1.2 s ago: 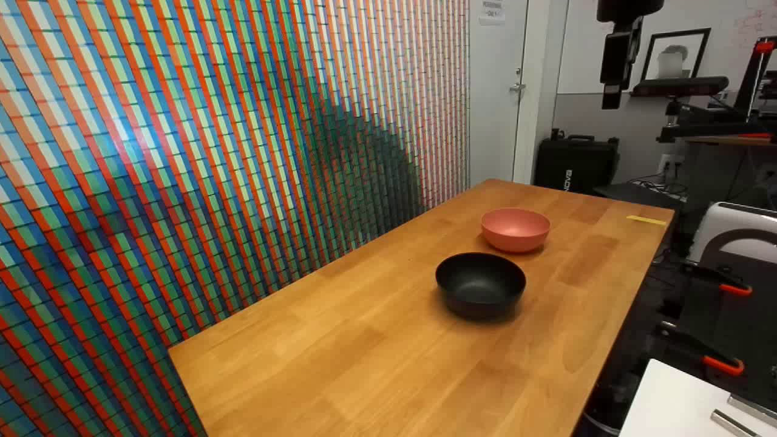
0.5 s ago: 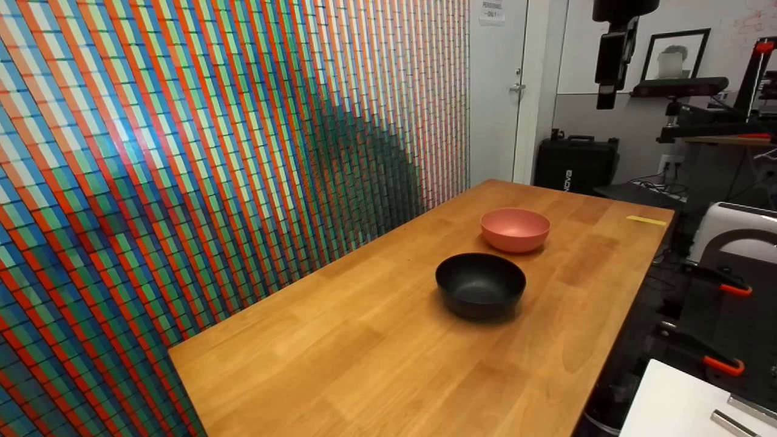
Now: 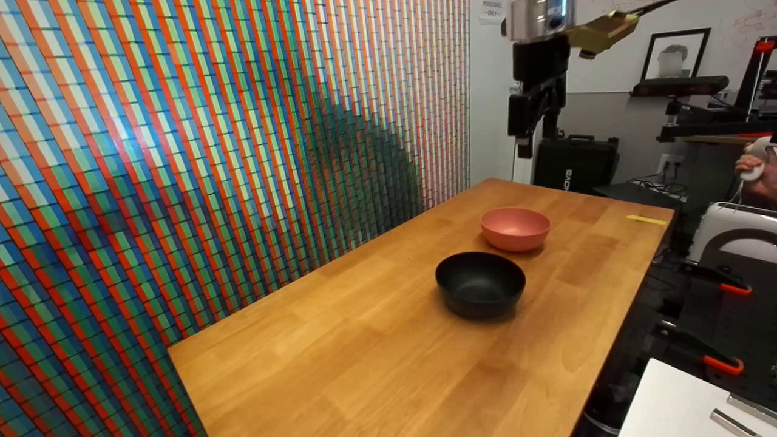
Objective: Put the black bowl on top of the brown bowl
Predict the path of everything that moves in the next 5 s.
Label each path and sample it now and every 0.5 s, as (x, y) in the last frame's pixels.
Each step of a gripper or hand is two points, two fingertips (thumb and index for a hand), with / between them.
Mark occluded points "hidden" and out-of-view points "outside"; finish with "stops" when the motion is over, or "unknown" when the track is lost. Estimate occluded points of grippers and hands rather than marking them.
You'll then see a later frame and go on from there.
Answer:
black bowl: (481, 285) (481, 285) (481, 285) (481, 285) (477, 280) (468, 271) (452, 260) (449, 239) (454, 215) (487, 192) (511, 194)
human hand: (753, 155)/(739, 165) (748, 183)/(736, 196) (754, 208)/(741, 220) (757, 217)/(744, 229) (754, 207)/(742, 219) (751, 189)/(738, 201) (752, 173)/(739, 185) (761, 158)/(749, 168) (769, 146)/(759, 153) outside outside
gripper: (549, 135)/(528, 154) (518, 199)/(496, 221) (513, 227)/(492, 253) (515, 249)/(495, 276) (510, 261)/(501, 273) (498, 256)/(494, 262) (478, 236)/(476, 239) (472, 223)/(470, 226) (483, 195)/(480, 198) (522, 176)/(518, 177) (547, 180)/(543, 181)

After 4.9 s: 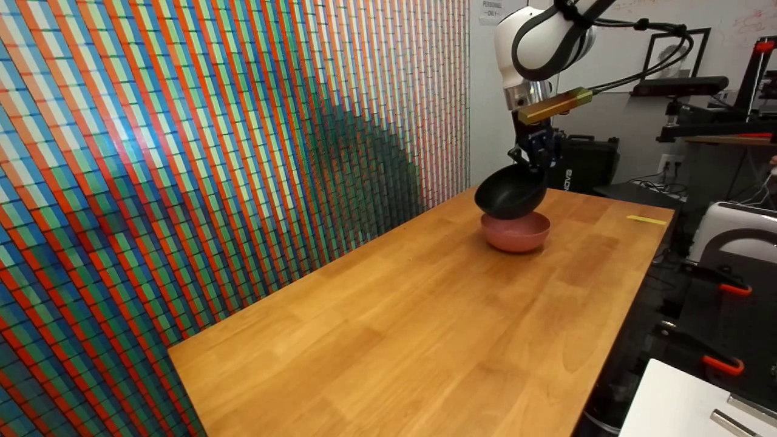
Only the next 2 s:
black bowl: (511, 192) (513, 207) (515, 222) stops
human hand: outside outside (770, 142)/(759, 151) (751, 110)/(737, 119) (743, 114)/(726, 121)
gripper: (545, 179)/(542, 180) (555, 179)/(541, 185) (557, 167)/(525, 180) (521, 141)/(492, 158) (492, 122)/(468, 136)

